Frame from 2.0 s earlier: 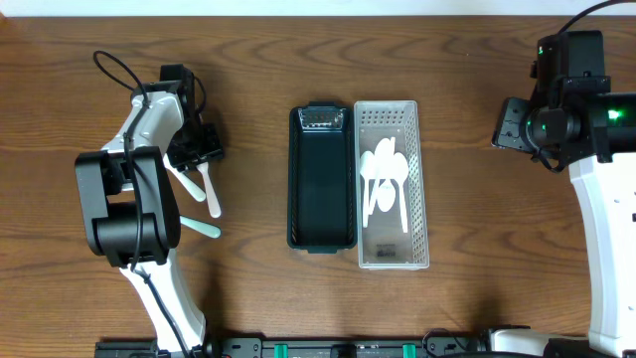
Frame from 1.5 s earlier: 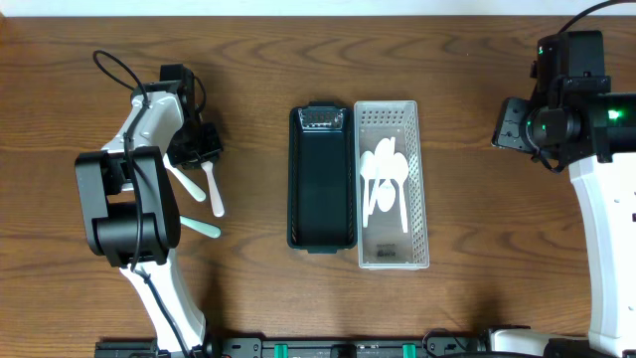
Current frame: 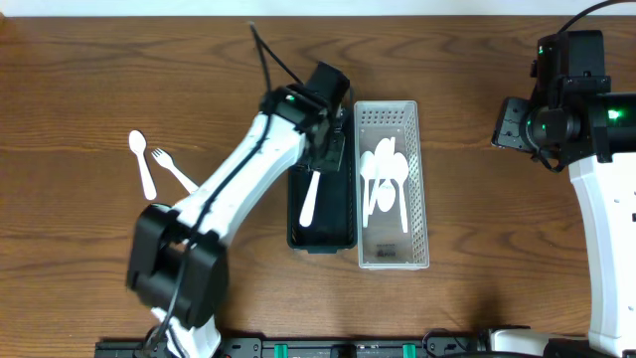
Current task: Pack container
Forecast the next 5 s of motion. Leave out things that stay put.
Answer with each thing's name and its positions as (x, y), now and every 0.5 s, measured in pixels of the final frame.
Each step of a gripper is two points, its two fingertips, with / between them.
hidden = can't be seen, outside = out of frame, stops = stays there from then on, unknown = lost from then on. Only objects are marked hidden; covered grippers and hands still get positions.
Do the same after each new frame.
white plastic fork: (314, 185) (317, 200) stops
robot's left gripper: (314, 162)/(324, 164) (300, 163)/(332, 169) (142, 167)/(188, 132) (127, 222)/(151, 178) (146, 240)/(170, 199) (151, 243)/(174, 204) (152, 239)/(173, 204) (154, 240)/(175, 206) (164, 227)/(171, 215) (168, 226)/(174, 218) (182, 182)/(188, 177)

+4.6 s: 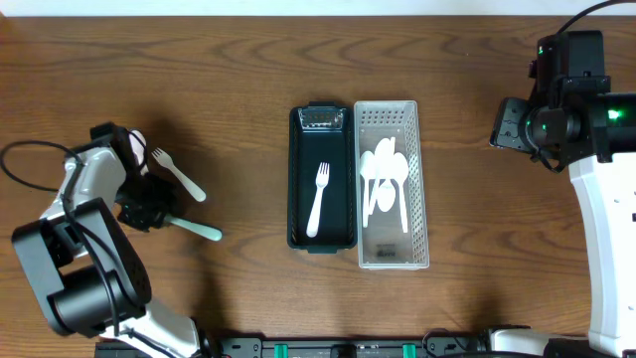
mint green plastic fork: (186, 225) hidden hidden (174, 169) stops
robot's left gripper: (166, 223)/(172, 214) (202, 176)/(208, 172) (192, 169)/(219, 158) (154, 140)/(194, 138) (156, 140)/(200, 146) (160, 142)/(200, 153) (162, 137)/(202, 150) (171, 143)/(208, 155) (175, 145)/(205, 155) (181, 147)/(200, 153) (183, 147)/(198, 152)

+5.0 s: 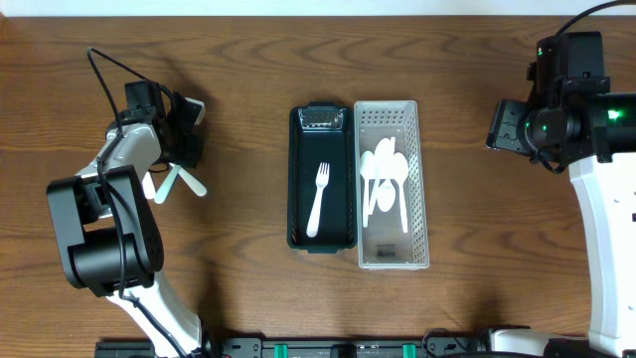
mint green plastic fork: (176, 169) (179, 171) (188, 159) (266, 164) (303, 188) (326, 199) (337, 203) stops
robot's left gripper: (183, 147)/(198, 152) (186, 148)/(194, 151) (185, 138)/(194, 141) (270, 132)/(280, 134) (315, 167)/(324, 168) (300, 165)/(341, 170) (160, 122)/(208, 99) (140, 155)/(171, 123) (148, 156)/(178, 126) (150, 156)/(180, 126) (151, 170)/(184, 142)

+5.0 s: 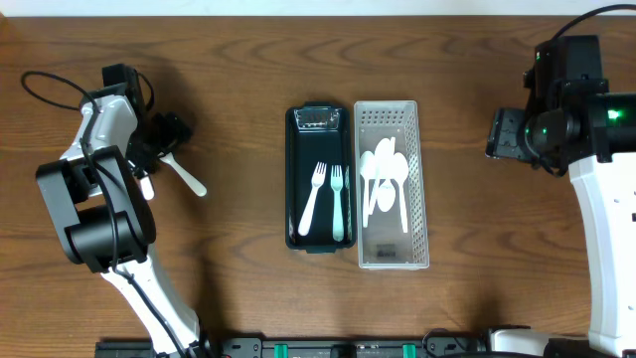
white plastic fork: (180, 170) (180, 170) (180, 170) (180, 170) (179, 171) (178, 175) (188, 176) (232, 158) (295, 178) (322, 197) (325, 201)
robot's left gripper: (151, 170)/(184, 142) (149, 171)/(181, 143) (146, 170)/(178, 142) (147, 169)/(175, 143) (154, 162)/(166, 152) (158, 162)/(165, 155) (160, 171)/(167, 165) (231, 123)/(242, 119) (299, 147)/(309, 146) (291, 159)/(325, 158) (206, 136)/(256, 125)
robot's right gripper: (494, 139)/(536, 147) (494, 143)/(537, 151) (494, 146)/(537, 154) (494, 146)/(537, 154) (494, 147)/(537, 155) (494, 147)/(537, 155) (494, 146)/(537, 155) (493, 146)/(538, 155) (493, 147)/(538, 155) (493, 148)/(538, 155) (493, 152)/(539, 160)

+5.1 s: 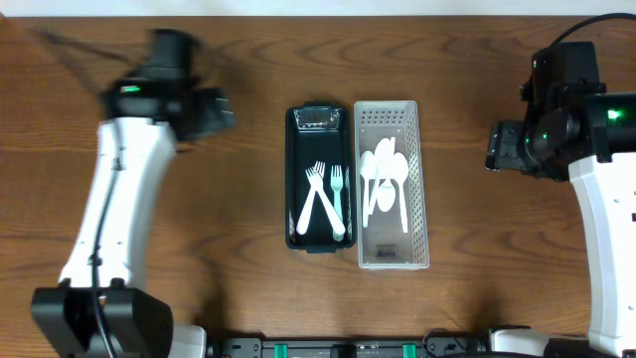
white plastic spoon: hidden (136, 166) (136, 166) (136, 166) (137, 166) (140, 165) (170, 153) (213, 135) (260, 164) (307, 192) (316, 203)
robot's left gripper: (161, 134)/(211, 116) (92, 155)/(135, 130) (110, 164)/(151, 145) (118, 168)/(158, 149) (130, 163)/(148, 155) (136, 160)/(142, 157) (141, 161)/(144, 160) (213, 121)/(216, 121) (316, 152)/(319, 153) (317, 172)/(328, 174) (270, 142)/(318, 147)
robot's right gripper: (493, 154)/(539, 161) (493, 157)/(539, 165) (493, 159)/(539, 166) (493, 159)/(539, 167) (493, 160)/(540, 168) (493, 163)/(540, 171) (493, 162)/(540, 170) (490, 148)/(540, 157) (490, 146)/(540, 153) (490, 146)/(540, 154) (476, 109)/(535, 116)

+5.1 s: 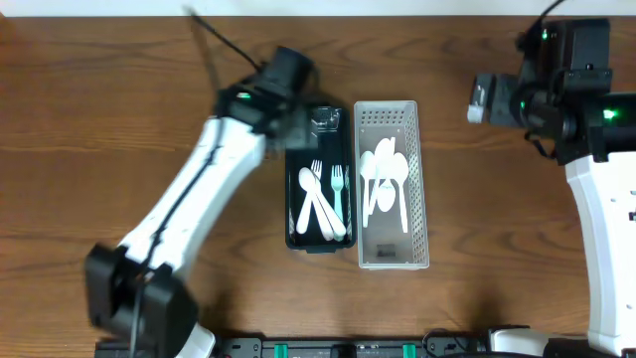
robot's left gripper: (248, 125)/(298, 127) (141, 115)/(192, 98) (126, 163)/(177, 138) (119, 227)/(171, 200) (118, 228)/(170, 201) (118, 228)/(170, 201) (118, 229)/(170, 201) (118, 229)/(170, 202) (118, 229)/(170, 202) (118, 229)/(170, 202) (119, 243)/(172, 217)
robot's right gripper: (471, 86)/(530, 91) (454, 44)/(512, 40) (469, 116)/(529, 113) (474, 208)/(534, 207) (469, 231)/(526, 230) (467, 247)/(524, 245) (478, 234)/(538, 234) (461, 199)/(516, 198) stops

